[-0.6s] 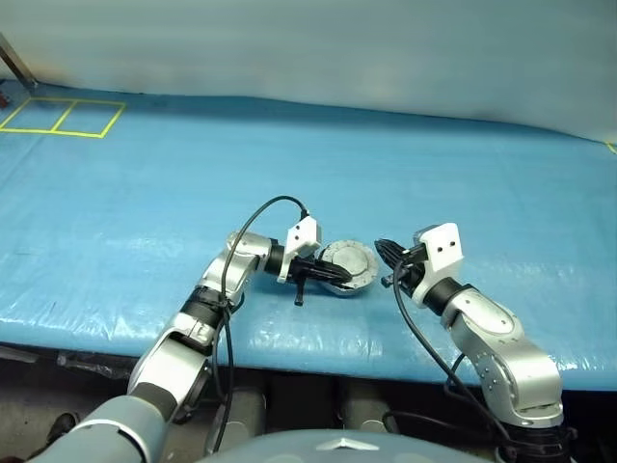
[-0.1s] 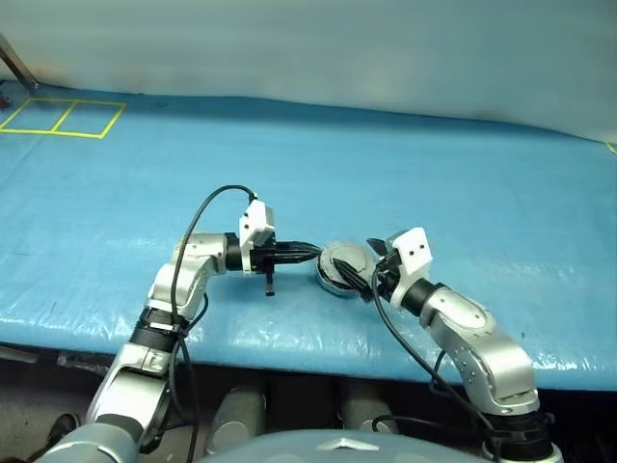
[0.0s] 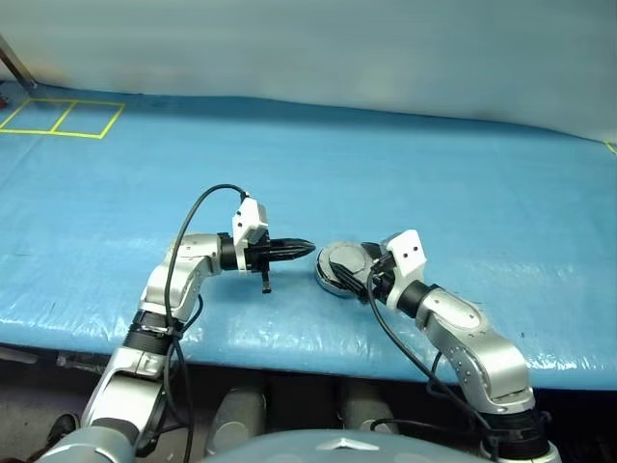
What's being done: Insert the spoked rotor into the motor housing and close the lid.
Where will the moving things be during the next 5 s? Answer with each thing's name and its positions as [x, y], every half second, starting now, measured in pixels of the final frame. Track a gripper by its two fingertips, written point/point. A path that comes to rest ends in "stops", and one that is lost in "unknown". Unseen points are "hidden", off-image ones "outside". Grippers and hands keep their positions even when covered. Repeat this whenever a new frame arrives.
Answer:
left gripper: [315, 245]/[314, 248] [306, 245]/[306, 248] [297, 246]/[298, 249] [289, 246]/[290, 249] [287, 247]/[288, 250] [287, 248]/[288, 251] [289, 248]/[290, 251] [298, 251]/[298, 254] [316, 256]/[316, 258] stops
right gripper: [330, 262]/[360, 243] [328, 263]/[357, 244] [326, 263]/[354, 246] [323, 263]/[351, 247] [320, 263]/[348, 247] [319, 264]/[347, 247] [320, 264]/[348, 247] [320, 263]/[348, 247] [320, 263]/[349, 248] [331, 253]/[364, 240] [342, 251]/[374, 249]

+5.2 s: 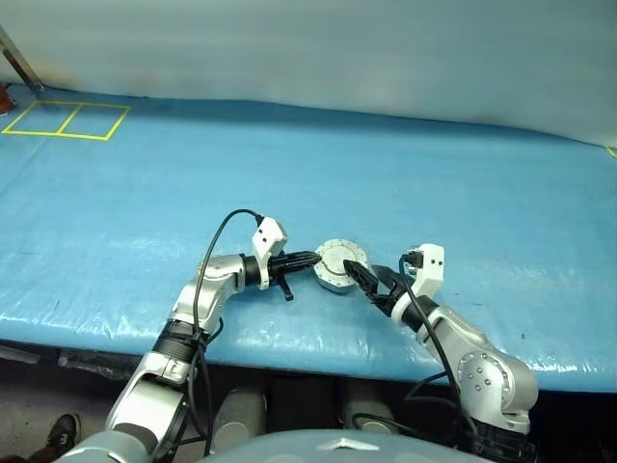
round silver motor lid: [340, 262] [340, 262] [336, 260] [332, 257] [336, 232] [328, 222] [313, 225] [307, 227] [308, 228] [257, 215] [220, 208]
round metal motor housing: [340, 267] [340, 267] [336, 265] [332, 262] [336, 236] [328, 226] [313, 228] [307, 229] [308, 230] [257, 218] [220, 211]
left gripper: [321, 257]/[321, 259] [321, 257]/[321, 259] [315, 257]/[315, 261] [310, 244]/[311, 248] [307, 237]/[308, 241] [308, 230]/[307, 238] [311, 221]/[307, 237] [312, 216]/[307, 232] [312, 216]/[308, 229] [258, 203]/[260, 215] [218, 194]/[224, 204]
right gripper: [343, 259]/[371, 265] [348, 259]/[354, 272] [349, 262]/[352, 274] [349, 259]/[350, 272] [356, 234]/[356, 248] [349, 224]/[350, 239] [335, 225]/[337, 239] [329, 226]/[332, 240] [331, 222]/[333, 240] [341, 216]/[344, 236] [339, 216]/[345, 234]

